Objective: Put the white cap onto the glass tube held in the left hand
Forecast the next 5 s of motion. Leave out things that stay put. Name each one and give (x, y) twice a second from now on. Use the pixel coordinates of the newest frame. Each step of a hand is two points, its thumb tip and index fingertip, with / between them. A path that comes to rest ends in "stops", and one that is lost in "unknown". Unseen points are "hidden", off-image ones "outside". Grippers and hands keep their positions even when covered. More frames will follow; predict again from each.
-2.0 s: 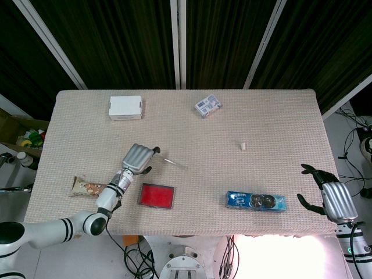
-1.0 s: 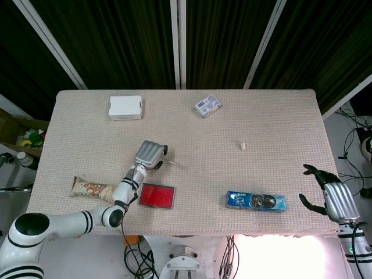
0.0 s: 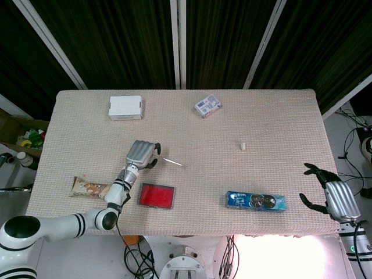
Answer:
clear glass tube: (162, 158) (146, 160) (149, 160) stops
left robot hand: (156, 159)/(159, 154) (144, 163)/(145, 157) (147, 163)/(149, 157) (151, 163)/(152, 158) (151, 164)/(153, 159) (151, 164)/(152, 159) stops
right robot hand: (300, 194)/(304, 164) (279, 169)/(271, 151) (251, 148)/(244, 141) (251, 148)/(245, 142) (252, 147)/(246, 141) (252, 152)/(245, 146) (257, 151)/(250, 144) (253, 158)/(249, 144) (249, 156)/(247, 146) stops

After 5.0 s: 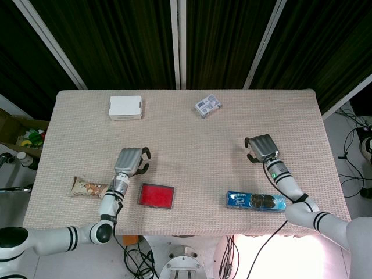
clear glass tube: (150, 160) (148, 160) (157, 159) (165, 159) (166, 158) (168, 159) (169, 159) (168, 159) (166, 159) (164, 158) (157, 156)
small white cap: (247, 151) (248, 150) (243, 144) (225, 147) (205, 152) (197, 153) (193, 153) (190, 153) (190, 154) (190, 157) (184, 160)
left robot hand: (148, 163)/(149, 159) (146, 163)/(148, 158) (157, 162)/(159, 156) (166, 162)/(167, 156) (167, 162)/(168, 156) (168, 162)/(170, 156) (169, 162)/(171, 156) (169, 162)/(171, 155) (168, 162)/(170, 156) (165, 161)/(166, 155) (157, 159)/(159, 152)
right robot hand: (248, 154)/(246, 147) (248, 153)/(248, 147) (243, 148)/(242, 141) (225, 150)/(224, 143) (205, 156)/(204, 149) (198, 156)/(196, 149) (194, 156)/(192, 149) (192, 156)/(189, 149) (192, 158)/(188, 148) (198, 160)/(191, 137) (229, 159)/(226, 130)

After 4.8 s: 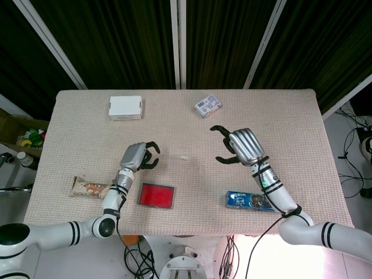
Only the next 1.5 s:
left robot hand: (158, 159)/(159, 153) (155, 159)/(158, 151) (104, 165)/(104, 147) (63, 169)/(62, 145)
right robot hand: (216, 158)/(210, 129) (249, 162)/(249, 131) (287, 173)/(295, 139) (317, 181)/(332, 146)

